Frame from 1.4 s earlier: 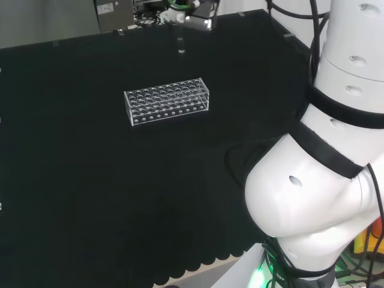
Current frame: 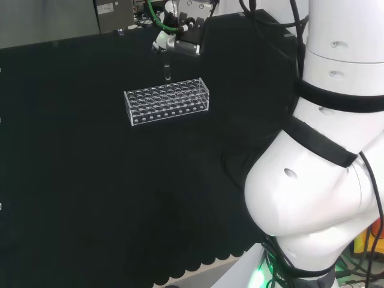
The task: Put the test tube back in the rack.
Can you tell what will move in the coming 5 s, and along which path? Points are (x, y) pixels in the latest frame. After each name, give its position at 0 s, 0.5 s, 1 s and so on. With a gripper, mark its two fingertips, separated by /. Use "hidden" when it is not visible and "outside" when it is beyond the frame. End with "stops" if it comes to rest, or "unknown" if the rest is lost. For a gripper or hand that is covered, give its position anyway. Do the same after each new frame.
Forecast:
clear test tube: (166, 65) (165, 71) (163, 76) (163, 80) (162, 83) (162, 86) (163, 88) (163, 94) (162, 97) (161, 92) (159, 88)
robot gripper: (162, 58)/(169, 57) (160, 64)/(168, 62) (159, 68)/(166, 67) (158, 73)/(166, 71) (157, 75)/(165, 74) (158, 78)/(165, 76) (159, 78)/(166, 77) (159, 85)/(166, 84) (157, 89)/(165, 87) (156, 83)/(163, 83) (155, 78)/(162, 78)

